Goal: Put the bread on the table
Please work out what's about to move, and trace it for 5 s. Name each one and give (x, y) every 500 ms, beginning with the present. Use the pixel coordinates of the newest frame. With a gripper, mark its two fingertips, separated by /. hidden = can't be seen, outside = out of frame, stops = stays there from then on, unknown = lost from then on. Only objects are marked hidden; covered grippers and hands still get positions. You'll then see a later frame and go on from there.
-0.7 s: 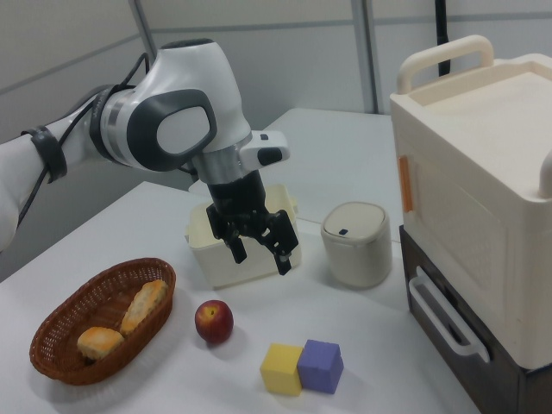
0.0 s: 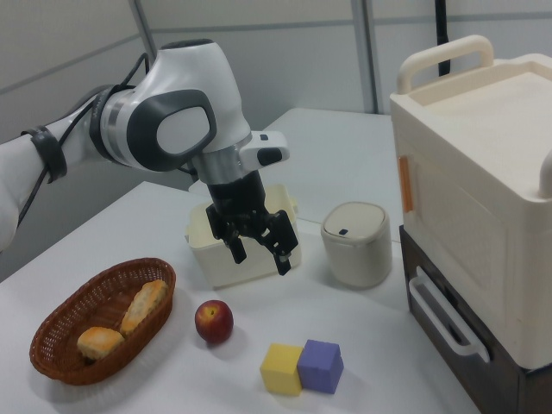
black robot gripper: (241, 260)/(285, 273) (236, 264)/(280, 274) (233, 266)/(277, 276) (232, 267)/(276, 279) (220, 277)/(264, 287) (202, 285)/(245, 294) (159, 288)/(203, 293) (119, 293)/(163, 292) (102, 303)/(148, 299) (85, 314)/(132, 306) (74, 325)/(122, 314)

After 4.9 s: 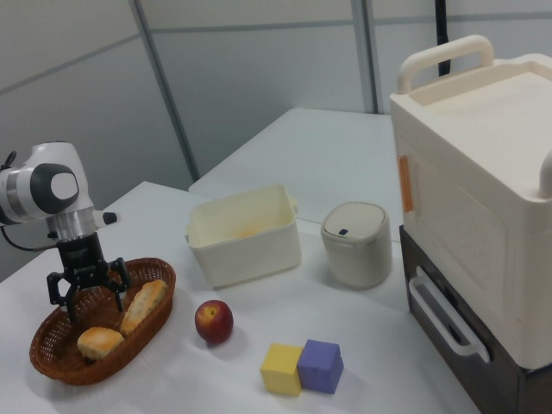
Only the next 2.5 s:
small square bread roll: (100, 343) (100, 343) (100, 343) (98, 336) (101, 326) (144, 309)
black robot gripper: (73, 322)/(121, 311) (76, 334)/(124, 320) (79, 347)/(126, 328) (87, 337)/(116, 325) (99, 324)/(109, 318) (141, 306)/(152, 302)

